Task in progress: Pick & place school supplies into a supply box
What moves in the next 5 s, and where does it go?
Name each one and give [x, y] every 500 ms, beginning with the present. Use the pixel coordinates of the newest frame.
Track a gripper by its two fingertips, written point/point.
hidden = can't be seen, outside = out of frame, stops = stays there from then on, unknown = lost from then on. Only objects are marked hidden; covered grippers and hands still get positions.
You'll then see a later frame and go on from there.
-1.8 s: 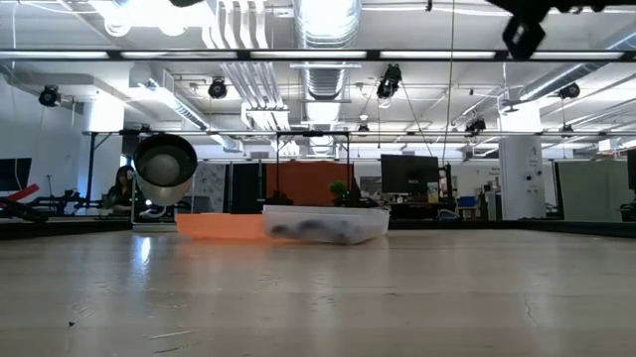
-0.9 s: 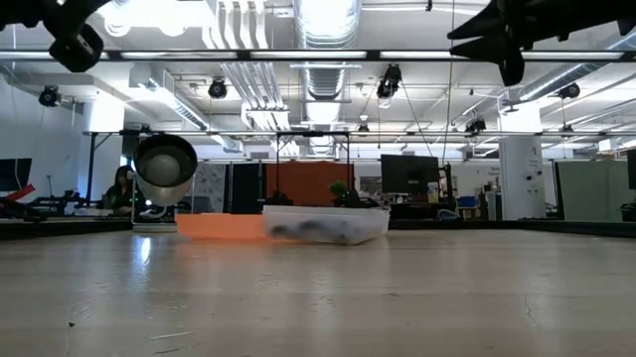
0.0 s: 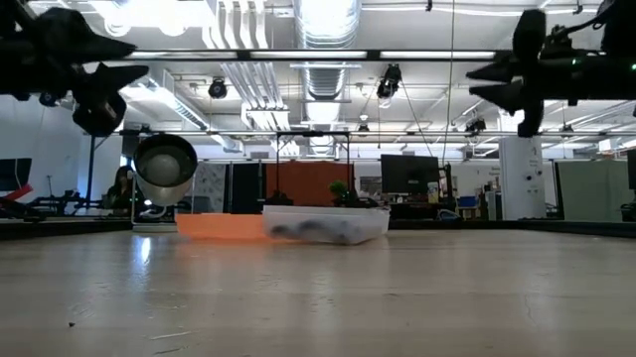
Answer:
robot's left gripper: [133, 59]/[123, 42] [150, 90]/[143, 76] [158, 103]/[154, 90] [157, 101]/[153, 88] [157, 101]/[153, 88] [157, 100]/[153, 87] [157, 101]/[153, 88] [155, 84]/[154, 70] [158, 97]/[156, 84] [171, 127]/[177, 114] [182, 166]/[183, 166]
robot's right gripper: [466, 74]/[467, 86] [465, 65]/[461, 78] [473, 48]/[467, 61] [475, 45]/[469, 59] outside/[513, 3] outside outside outside/[507, 13] [514, 13]/[509, 29] [457, 73]/[457, 87] [454, 163]/[458, 166]

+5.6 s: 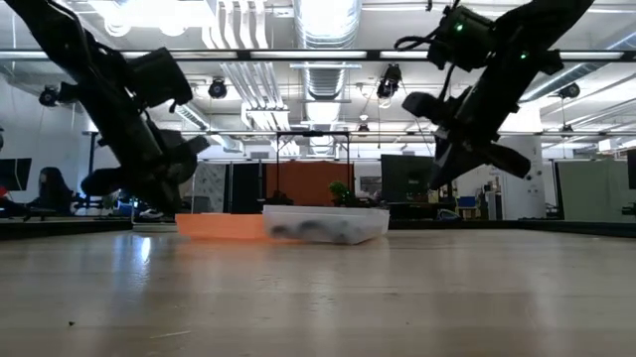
clear supply box with orange lid: [284, 225] [286, 225] [308, 219] [324, 198] [308, 196] [298, 203] [296, 215] stops
robot's left gripper: [178, 212]/[178, 212] [192, 232]/[192, 232] [227, 208]/[227, 208] [269, 157]/[269, 157] [277, 143]/[277, 143] [279, 143]/[279, 143] [285, 157]/[285, 157] [301, 197]/[301, 197] [301, 125]/[301, 125] [251, 66]/[251, 66] [209, 53]/[209, 53]
robot's right gripper: [431, 189]/[431, 189] [429, 216]/[429, 216] [411, 228]/[411, 228] [412, 239]/[412, 239] [381, 229]/[382, 229] [333, 202]/[333, 202] [355, 197]/[355, 197] [360, 203]/[360, 203] [350, 194]/[350, 194] [379, 116]/[379, 116] [442, 131]/[442, 131]

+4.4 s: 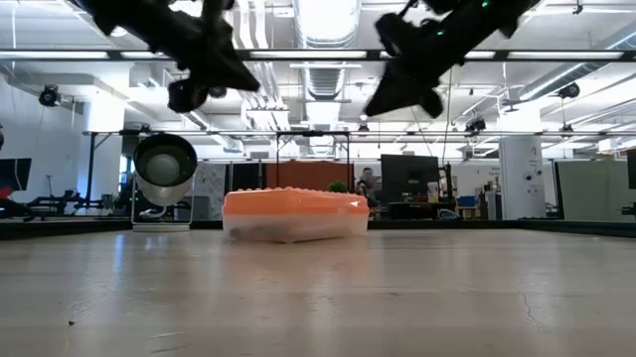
robot's left gripper: [258, 78]/[258, 78] [213, 55]/[213, 55] outside [171, 29]/[171, 29] [143, 37]/[143, 37] [140, 48]/[140, 48] [142, 55]/[142, 55] stops
robot's right gripper: [361, 116]/[361, 116] [429, 133]/[429, 133] [451, 72]/[451, 72] [478, 66]/[478, 66] [478, 73]/[478, 73] [478, 65]/[478, 66] [480, 77]/[480, 77] [487, 66]/[487, 66] [516, 18]/[516, 18] [520, 13]/[520, 13] [520, 12]/[520, 12]

